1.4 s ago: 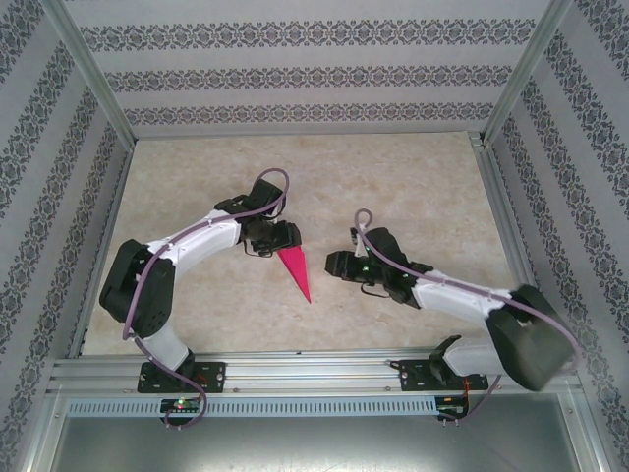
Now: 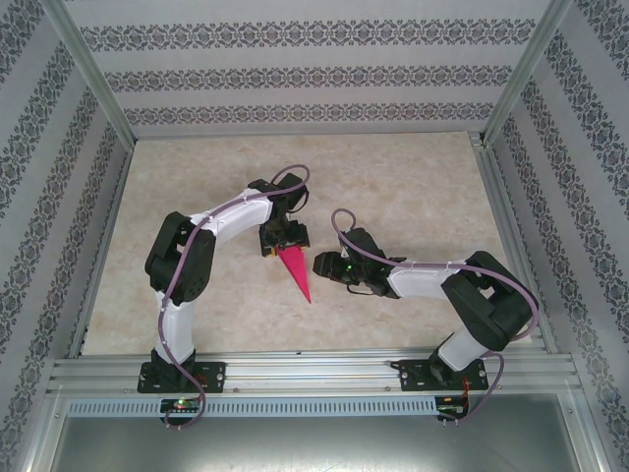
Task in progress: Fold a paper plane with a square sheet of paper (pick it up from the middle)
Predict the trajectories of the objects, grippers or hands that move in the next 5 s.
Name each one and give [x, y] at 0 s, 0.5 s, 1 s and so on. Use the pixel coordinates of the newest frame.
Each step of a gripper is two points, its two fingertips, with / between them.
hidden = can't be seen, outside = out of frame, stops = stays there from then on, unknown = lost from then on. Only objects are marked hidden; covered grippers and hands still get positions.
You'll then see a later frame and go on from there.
red paper plane: [294, 264] [294, 265] [294, 265] [294, 265] [294, 265] [301, 261] [310, 255] [319, 249] stops
robot's left gripper: [277, 254]/[301, 249] [272, 260]/[287, 257] [271, 264]/[280, 262] [271, 265]/[280, 263] [270, 264]/[279, 262] [253, 250]/[265, 245] [234, 255]/[248, 249] stops
robot's right gripper: [315, 265]/[327, 269] [306, 264]/[319, 268] [295, 267]/[308, 270] [290, 273]/[301, 274] [293, 277]/[298, 277] [314, 250]/[315, 250] [325, 249]/[326, 249] [322, 255]/[330, 255] [319, 257]/[331, 257] [319, 256]/[331, 256] [322, 225]/[346, 228]

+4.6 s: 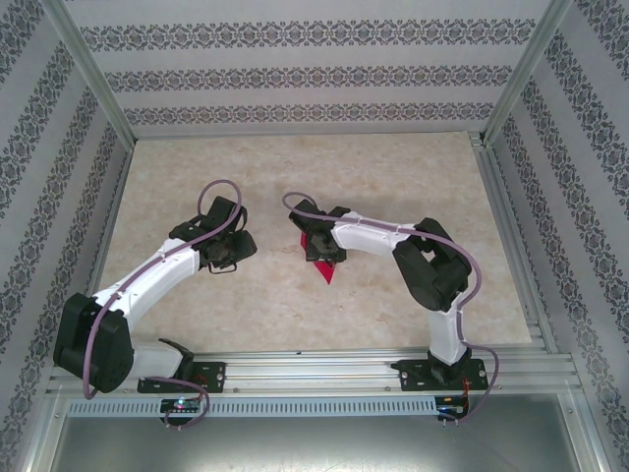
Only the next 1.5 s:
robot's left gripper: [234, 255]/[249, 248] [228, 250]/[246, 243] [186, 239]/[222, 225] [152, 237]/[188, 225]
robot's right gripper: [317, 254]/[333, 254] [334, 218]/[362, 222] [413, 223]/[450, 232] [408, 219]/[442, 221]

